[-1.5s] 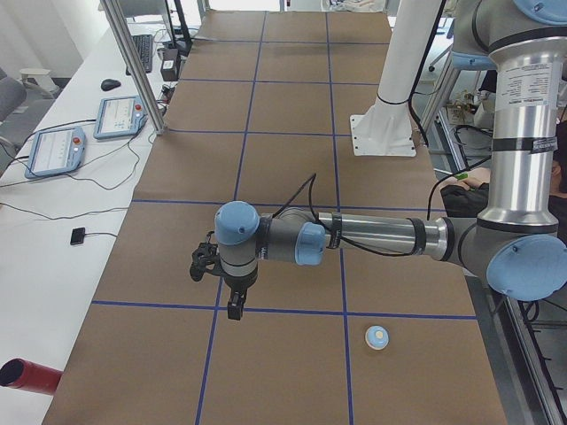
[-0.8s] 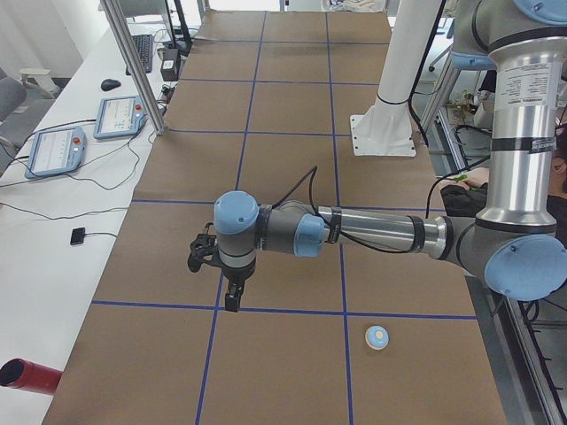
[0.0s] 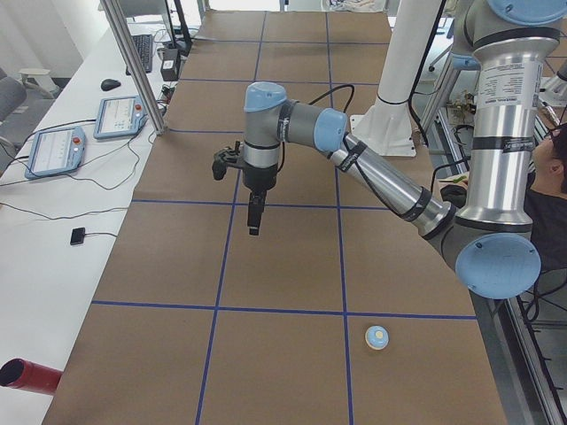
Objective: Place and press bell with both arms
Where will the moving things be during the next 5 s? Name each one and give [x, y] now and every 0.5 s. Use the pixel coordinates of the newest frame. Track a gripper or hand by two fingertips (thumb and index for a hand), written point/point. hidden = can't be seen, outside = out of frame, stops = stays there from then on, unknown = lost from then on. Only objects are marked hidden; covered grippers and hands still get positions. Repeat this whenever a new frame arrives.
robot's left gripper: [253, 235]/[258, 213] [276, 218]/[271, 201] [305, 219]/[291, 207] [341, 233]/[318, 226] [369, 259]/[341, 254] [376, 295]/[347, 290] [382, 313]/[352, 310] [387, 317]/[358, 314] [388, 329]/[359, 326] [392, 331]/[363, 328] [392, 337]/[363, 334]

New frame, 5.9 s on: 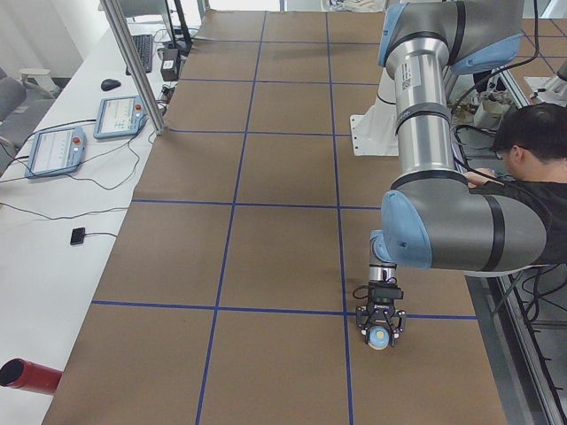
blue bell with cream button: [378, 337] [381, 329] [380, 317] [357, 295] [304, 256] [261, 203] [243, 154] [237, 127] [242, 120] [245, 122] [248, 124]
seated person's hand: outside outside outside outside [457, 184]/[444, 181] [463, 184]/[452, 181] [462, 185]/[445, 182] [462, 185]/[441, 182] [462, 185]/[443, 182] [466, 182]/[457, 177] [468, 181]/[464, 174]
robot's left gripper: [391, 346]/[366, 343] [390, 347]/[369, 345] [392, 325]/[370, 322] [372, 307]/[352, 303] [305, 270]/[292, 261] [255, 206]/[251, 196] [232, 145]/[235, 136] [226, 129]/[232, 120] [237, 124]/[243, 115] [240, 125]/[246, 116] [243, 129]/[249, 120]

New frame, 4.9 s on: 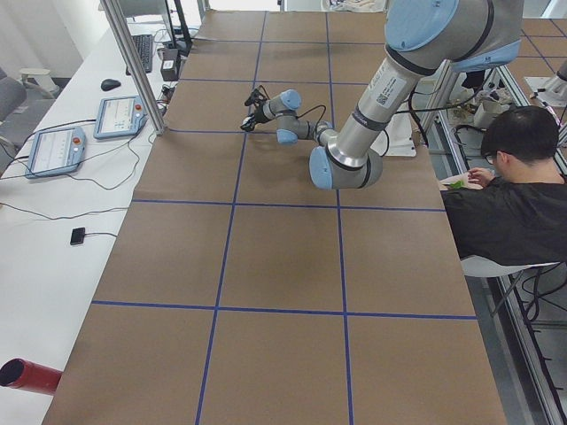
blue bell with cream button: [248, 124] [249, 125] [250, 126] [251, 127] [254, 129] [257, 132] hidden hidden hidden hidden hidden
seated person's hand: [469, 181]/[466, 174] [465, 182]/[458, 177] [462, 183]/[449, 180] [459, 184]/[441, 182] stops
robot's left gripper: [242, 128]/[248, 119] [244, 130]/[250, 121] [244, 130]/[250, 122] [245, 131]/[251, 122] [244, 130]/[252, 117] [232, 129]/[241, 116] [217, 137]/[226, 123] [207, 154]/[218, 139] [203, 173]/[215, 156] [204, 186]/[219, 171] [206, 199]/[221, 182]
robot's right gripper: [280, 7]/[279, 1] [280, 7]/[279, 1] [280, 7]/[279, 1] [280, 7]/[279, 1] [280, 7]/[279, 1] [271, 6]/[270, 1] [255, 31]/[256, 25] [249, 62]/[251, 59] [245, 86]/[245, 86] [243, 105]/[243, 105] [248, 121]/[248, 121]

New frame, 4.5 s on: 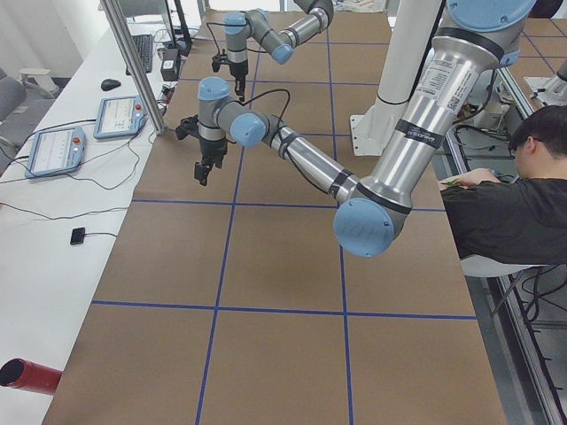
robot's left gripper: [204, 185]/[218, 169] [206, 198]/[221, 182] [206, 200]/[222, 184] [206, 200]/[222, 184] [207, 200]/[222, 184] [206, 200]/[222, 183] [209, 208]/[225, 191] [215, 241]/[231, 218] [219, 288]/[236, 261] [230, 320]/[246, 290] [234, 326]/[249, 294]
robot's right gripper: [243, 104]/[243, 104] [248, 120]/[248, 120] [252, 125]/[252, 125] [255, 127]/[255, 127] [257, 129]/[257, 129] [255, 126]/[255, 126] [247, 106]/[248, 102] [251, 75]/[251, 66] [259, 43]/[258, 35] [273, 23]/[272, 16] [285, 16]/[284, 9]

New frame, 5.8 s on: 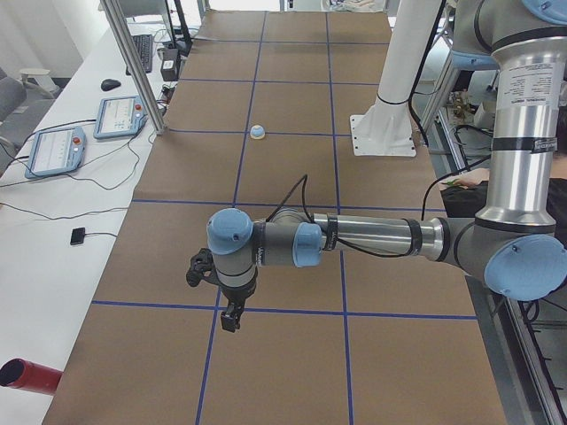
robot's left gripper: [236, 325]/[250, 294] [242, 325]/[255, 293] [248, 324]/[260, 292] [255, 327]/[265, 295] [257, 329]/[267, 297] [257, 330]/[267, 298] [255, 330]/[265, 297] [253, 330]/[263, 297] [249, 330]/[260, 298] stops

